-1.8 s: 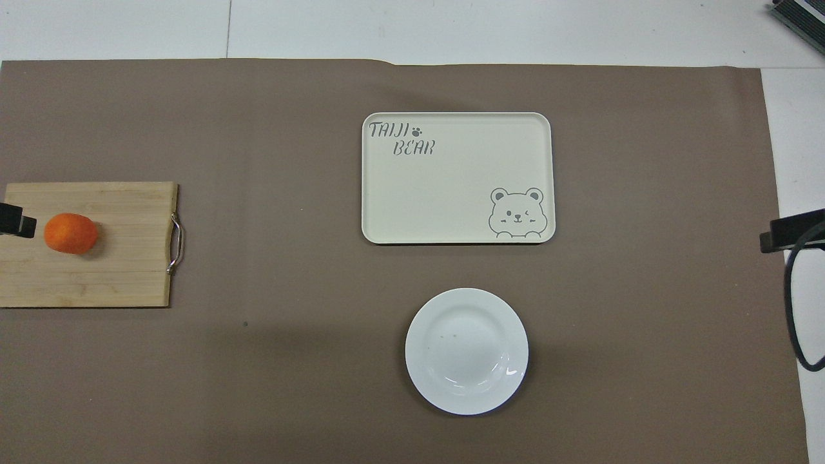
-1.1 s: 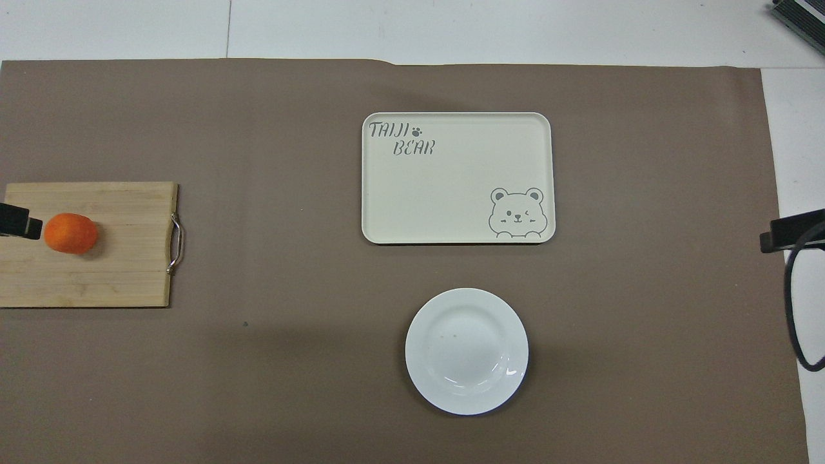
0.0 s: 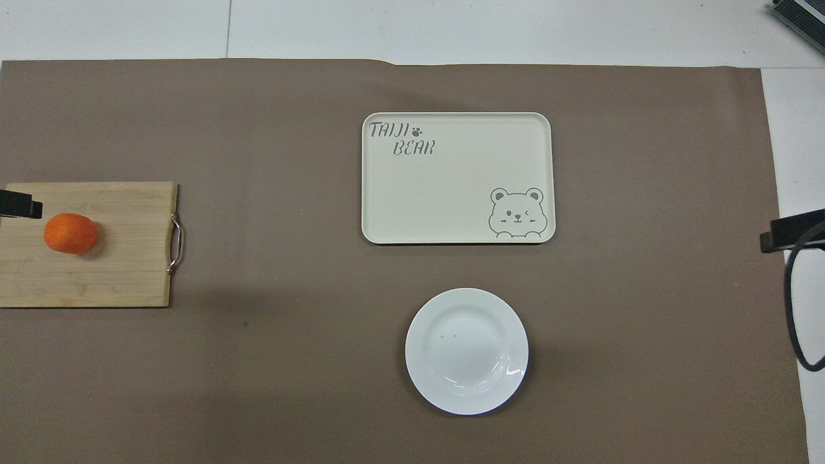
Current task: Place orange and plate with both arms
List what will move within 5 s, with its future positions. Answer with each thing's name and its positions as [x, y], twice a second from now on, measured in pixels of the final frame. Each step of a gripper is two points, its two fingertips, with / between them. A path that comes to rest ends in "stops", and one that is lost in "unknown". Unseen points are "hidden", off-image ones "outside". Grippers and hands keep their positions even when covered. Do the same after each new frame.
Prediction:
orange: [71, 233] [71, 233] [71, 233] [71, 233] [88, 223] [169, 212] [304, 229] hidden hidden hidden hidden
robot's left gripper: [31, 209]/outside [52, 213]/outside [75, 222]/[27, 223] [95, 229]/[50, 230] [95, 221]/[59, 220] [195, 205]/[159, 192] [332, 224]/[296, 210] [420, 271]/[383, 259] [479, 320]/[442, 310] [492, 333]/[447, 323] [451, 314]/[399, 308]
robot's right gripper: outside/[768, 243] outside/[768, 243] outside/[768, 243] outside/[768, 243] outside/[768, 243] outside/[768, 243] outside/[768, 243] outside/[768, 243] outside/[771, 263] outside/[761, 250] outside/[760, 240]

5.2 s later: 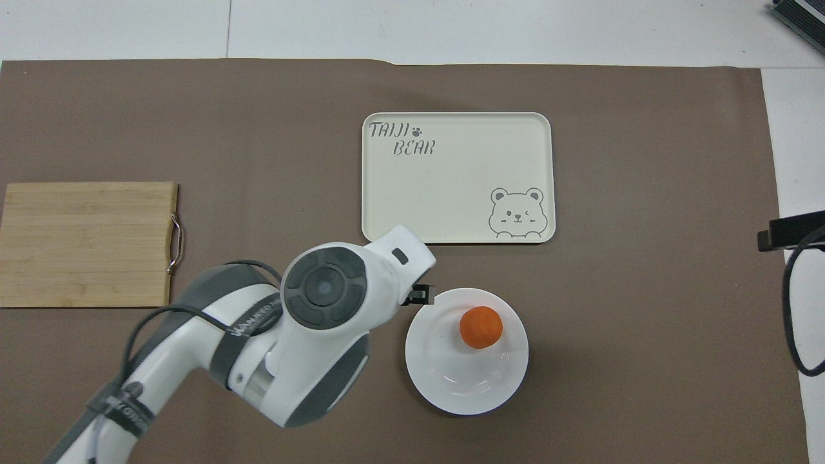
orange: [481, 327] [476, 333] [473, 331] [472, 331] [475, 330] [476, 330] [476, 330] [476, 330] [474, 329] [461, 321] [450, 302]
white round plate: [467, 351] [467, 351] [467, 351] [467, 351] [467, 351] [467, 351] [467, 351] [467, 351] [466, 350] [461, 345] [468, 326]
robot's left gripper: [410, 290]/[356, 288] [255, 222]/[199, 220] [129, 190]/[60, 185] [74, 201]/outside [77, 226]/[1, 222] [73, 233]/outside stops
robot's right gripper: outside/[766, 242] [815, 254]/[742, 249] [730, 267]/[673, 261] [653, 278]/[612, 278] [573, 311]/[542, 312] [557, 348]/[528, 350] [545, 366]/[519, 366] [532, 366]/[508, 361] [517, 365]/[507, 362] [508, 357]/[507, 357] [518, 340]/[517, 340]

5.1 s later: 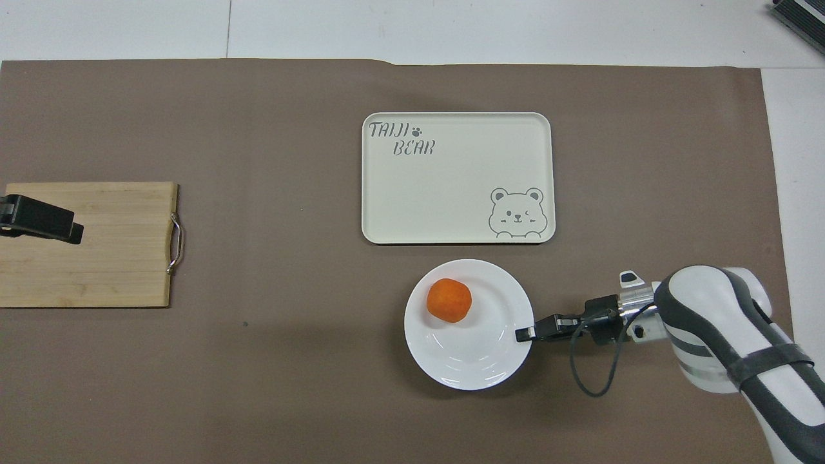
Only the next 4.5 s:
orange: [449, 300] [433, 236] [429, 180] [434, 152] [433, 151] [436, 152] [450, 152] [456, 154] stops
white round plate: [469, 324] [452, 260] [450, 202] [454, 173] [451, 172] [448, 178] stops
robot's right gripper: [517, 336]/[516, 336] [502, 278]/[501, 277] [490, 214]/[489, 213] [497, 190]/[497, 189] [493, 192]/[492, 191] [493, 202]/[487, 196] [550, 190]/[523, 178] [643, 193]/[601, 183] [753, 211]/[692, 208] [823, 218]/[749, 212]

